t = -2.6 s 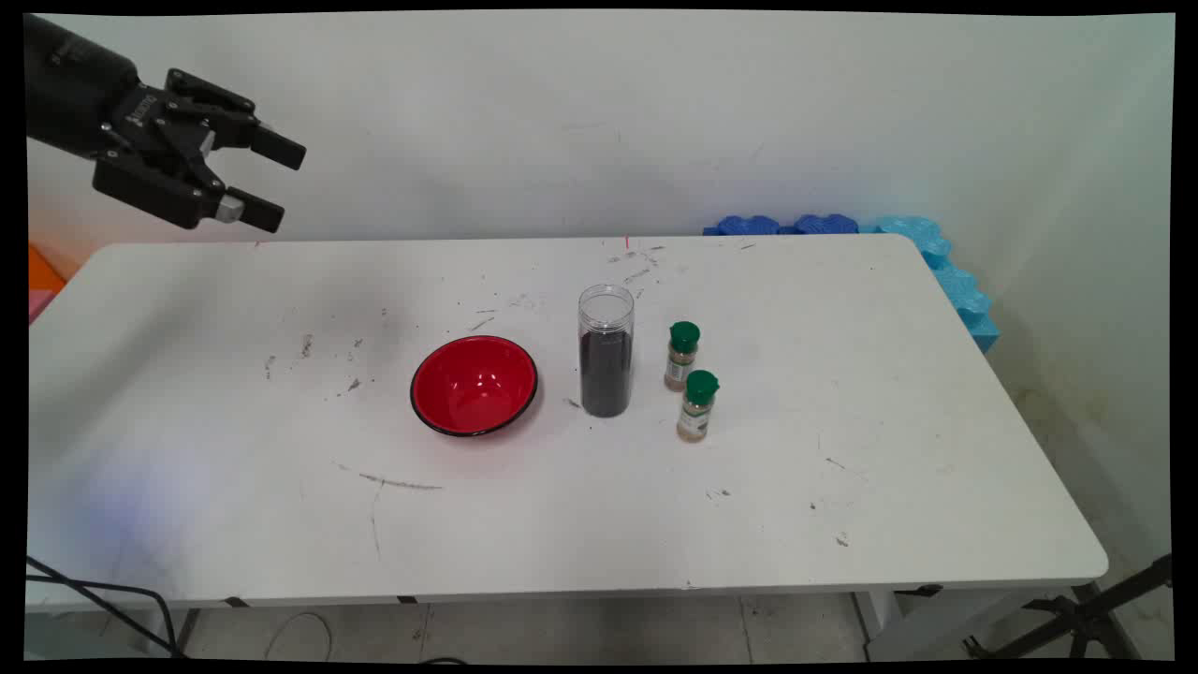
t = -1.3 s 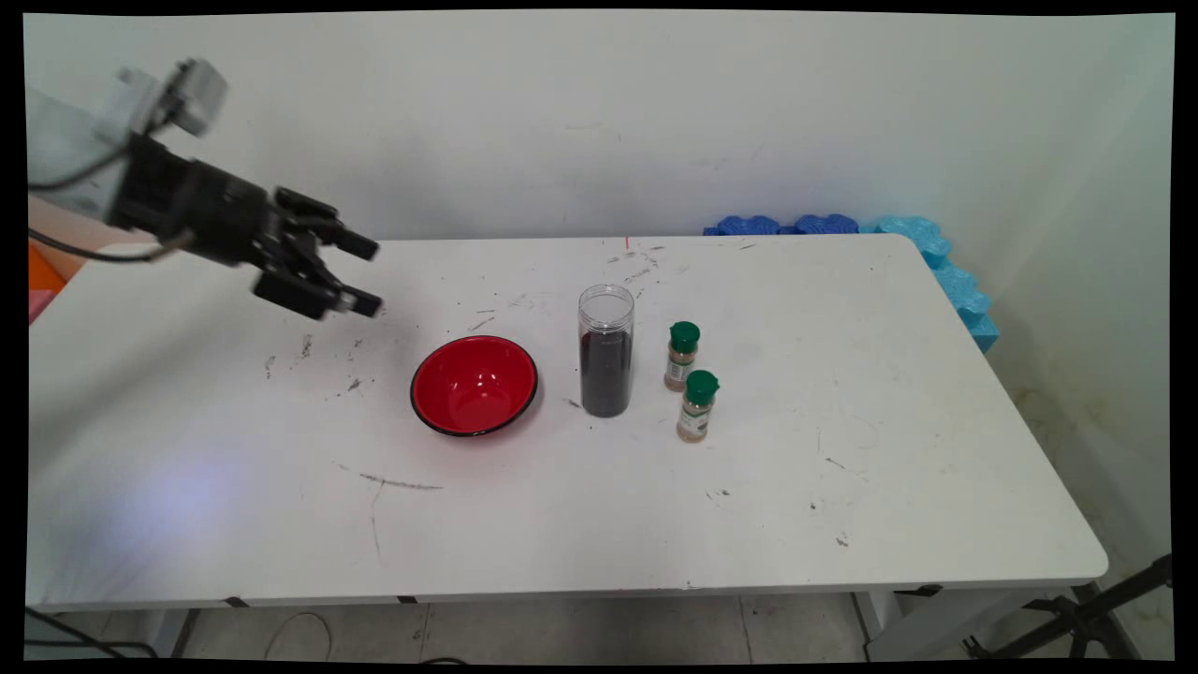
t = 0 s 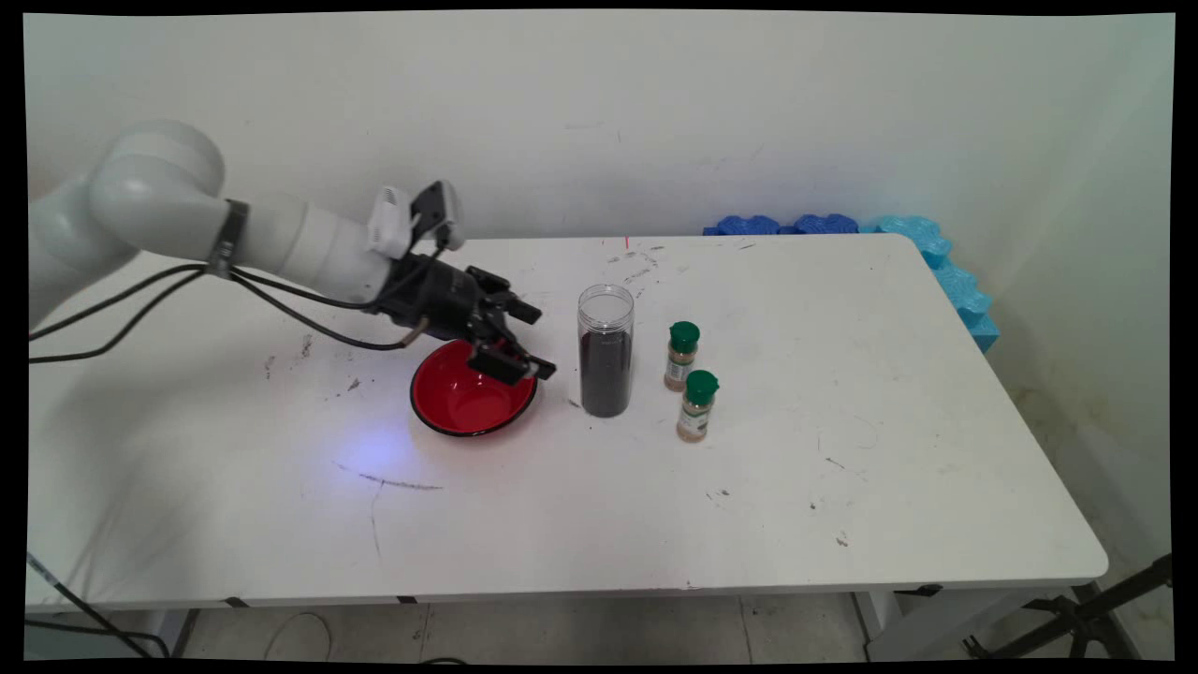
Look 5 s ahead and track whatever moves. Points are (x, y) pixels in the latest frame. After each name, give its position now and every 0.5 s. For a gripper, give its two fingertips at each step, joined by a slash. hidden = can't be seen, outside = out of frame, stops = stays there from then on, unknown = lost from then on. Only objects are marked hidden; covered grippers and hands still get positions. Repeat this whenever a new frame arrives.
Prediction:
clear jar of black seeds: (605, 350) (605, 350) (605, 350) (605, 350) (606, 348) (596, 340) (563, 316) (507, 281) (427, 264) (376, 266) (373, 289)
black two-finger gripper: (554, 371)/(539, 316) (589, 372)/(574, 320) (608, 371)/(593, 318) (615, 365)/(602, 313) (621, 358)/(608, 315) (613, 348)/(600, 311) (578, 323)/(566, 284) (522, 286)/(510, 243) (438, 276)/(432, 228) (385, 280)/(383, 229) (384, 296)/(382, 254)

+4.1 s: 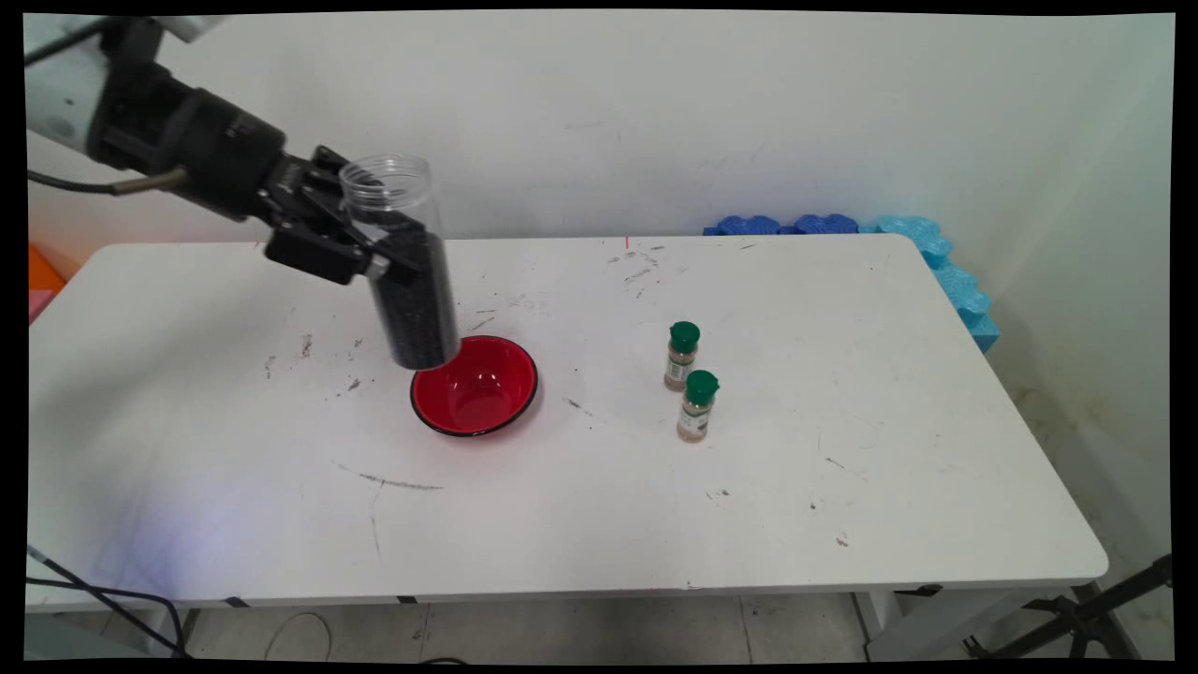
clear jar of black seeds: (404, 262) (366, 267) (377, 298) (392, 330) (407, 359) (424, 368) (439, 381) (452, 391) (465, 395) (481, 387) (493, 374)
black two-finger gripper: (414, 277)/(410, 227) (375, 281)/(373, 230) (389, 301)/(387, 264) (406, 323)/(404, 300) (424, 343)/(420, 335) (442, 348)/(428, 360) (458, 357)/(431, 380) (468, 361)/(434, 391) (478, 359)/(443, 397) (489, 346)/(456, 395) (499, 330)/(470, 387)

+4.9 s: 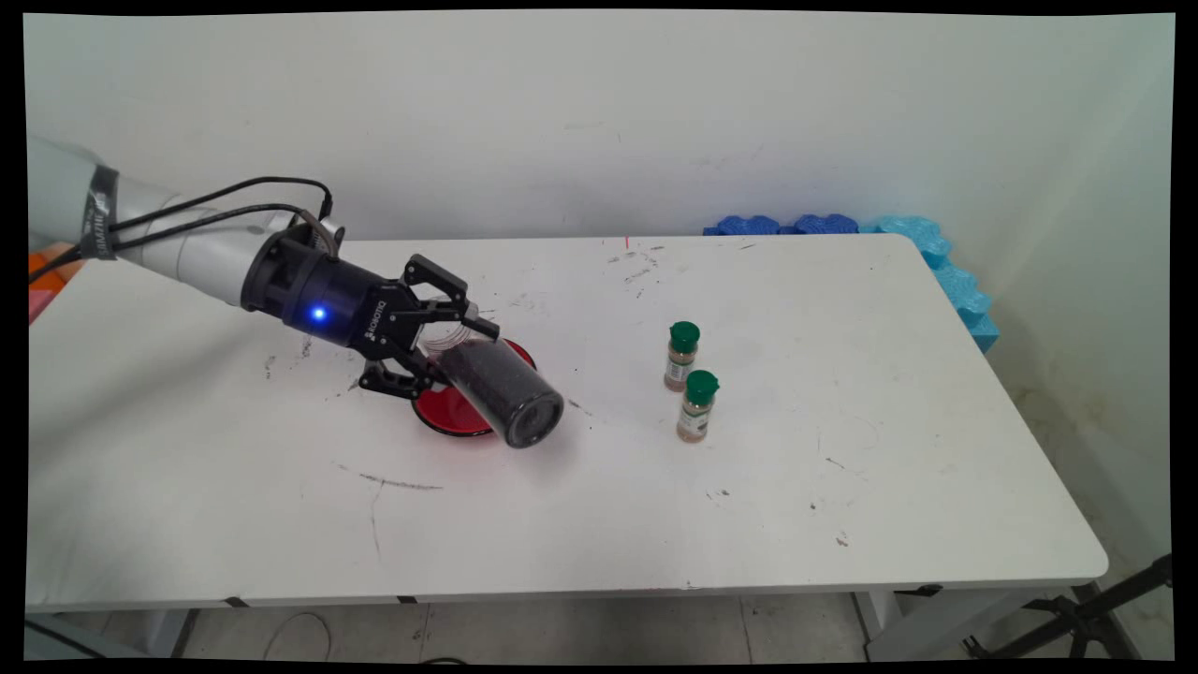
clear jar of black seeds: (490, 378) (498, 364) (506, 350) (510, 341) (513, 335) (513, 333) (515, 331) (514, 331) (511, 341) (508, 345) (504, 349)
black two-finger gripper: (498, 333)/(468, 389) (503, 322)/(474, 381) (509, 311)/(480, 372) (513, 304)/(485, 366) (515, 299)/(487, 363) (515, 297)/(489, 361) (515, 296)/(489, 361) (516, 295)/(490, 360) (515, 303)/(487, 365) (514, 307)/(485, 355) (513, 310)/(483, 346)

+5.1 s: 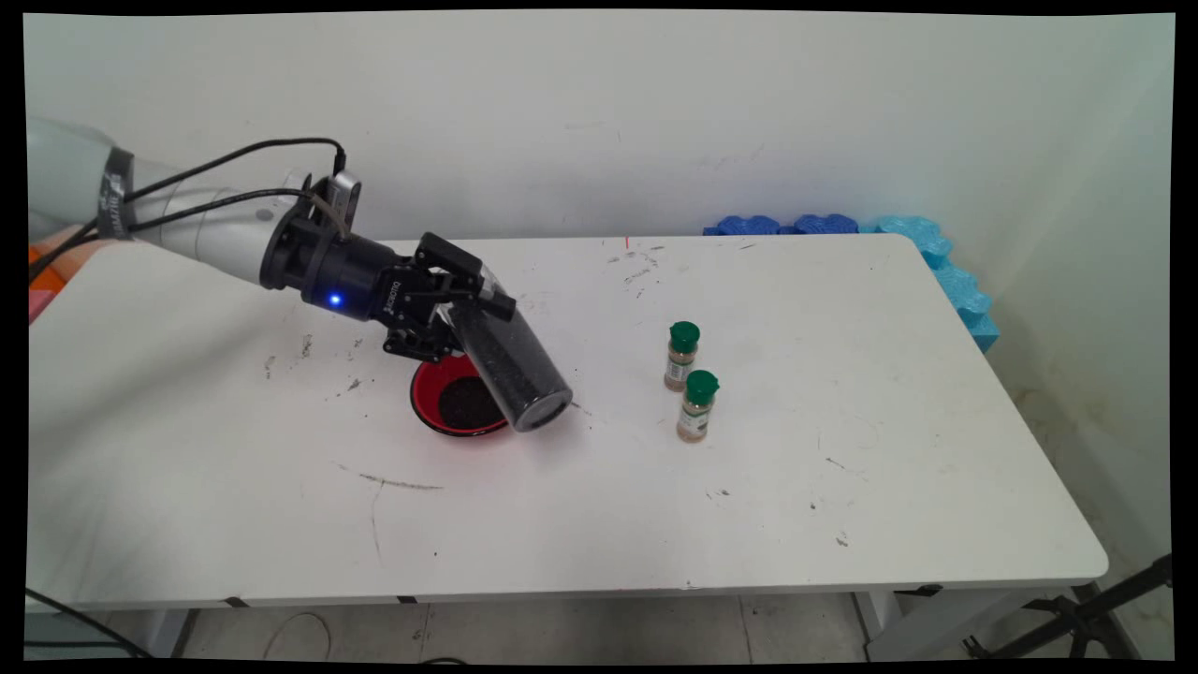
clear jar of black seeds: (504, 350) (496, 336) (488, 322) (492, 308) (515, 268) (539, 233) (549, 258) (557, 288) (571, 316) (584, 335) (594, 348)
black two-finger gripper: (513, 311)/(483, 344) (508, 306)/(486, 328) (502, 302)/(488, 311) (505, 304)/(497, 285) (524, 279)/(513, 236) (554, 244)/(543, 204) (563, 271)/(552, 231) (570, 303)/(559, 262) (585, 328)/(573, 289) (600, 345)/(587, 307) (609, 358)/(597, 314)

